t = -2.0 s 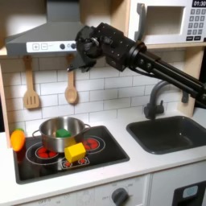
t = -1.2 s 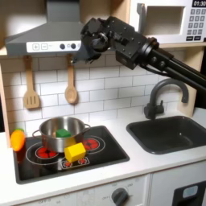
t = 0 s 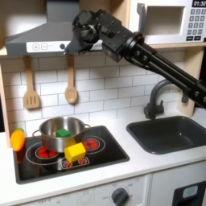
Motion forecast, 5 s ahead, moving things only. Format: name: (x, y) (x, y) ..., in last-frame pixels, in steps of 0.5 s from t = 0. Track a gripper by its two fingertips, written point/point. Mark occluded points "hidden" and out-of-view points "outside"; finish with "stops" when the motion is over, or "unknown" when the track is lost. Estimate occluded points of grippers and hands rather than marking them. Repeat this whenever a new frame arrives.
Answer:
gripper: (77, 48)/(77, 48) (72, 47)/(72, 47) (70, 42)/(70, 42) (73, 49)/(73, 49) (79, 60)/(79, 60) (97, 88)/(97, 88) (110, 111)/(110, 111) (118, 127)/(118, 127) (122, 139)/(122, 139) (122, 140)/(126, 139) (117, 141)/(133, 135)

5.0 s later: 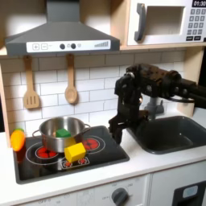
steel pot: (62, 134) (62, 134) (62, 134) (62, 134) (62, 134) (62, 134) (62, 134) (62, 134) (63, 134) (64, 135) (70, 134)
green cube: (63, 135) (63, 135) (63, 135) (63, 135) (63, 135) (63, 135) (63, 135) (63, 135) (64, 135) (66, 136) (73, 135)
gripper: (117, 141)/(133, 135) (114, 142)/(131, 136) (103, 138)/(120, 133) (89, 132)/(105, 127) (79, 128)/(95, 122) (70, 129)/(86, 123) (64, 131)/(79, 126) (58, 133)/(73, 128) (54, 138)/(68, 132) (58, 145)/(72, 139) (65, 144)/(80, 138)

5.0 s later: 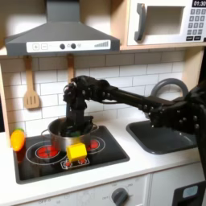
steel pot: (70, 134) (80, 134) (89, 133) (96, 133) (99, 133) (99, 133) (95, 135) (85, 138) (73, 141) (67, 142) (66, 142)
green cube: (73, 135) (82, 134) (90, 134) (97, 134) (101, 134) (99, 134) (92, 135) (81, 138) (70, 141) (65, 141) (68, 141)
yellow pentagonal block: (77, 152) (77, 152) (78, 152) (78, 152) (78, 152) (78, 152) (74, 152) (64, 155) (54, 159) (50, 161) (50, 162)
gripper: (65, 144)/(80, 138) (76, 140)/(90, 135) (85, 139)/(99, 134) (92, 138)/(107, 133) (95, 137)/(110, 133) (88, 136)/(103, 132) (79, 138)/(93, 133) (66, 142)/(80, 136) (55, 145)/(69, 138) (49, 147)/(63, 139) (56, 147)/(71, 140)

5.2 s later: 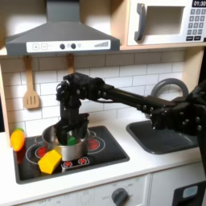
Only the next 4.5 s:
gripper: (61, 144)/(75, 137) (66, 139)/(81, 132) (70, 129)/(84, 122) (83, 123)/(98, 117) (100, 128)/(116, 123) (109, 136)/(125, 131) (118, 145)/(136, 140) (128, 152)/(147, 147) stops

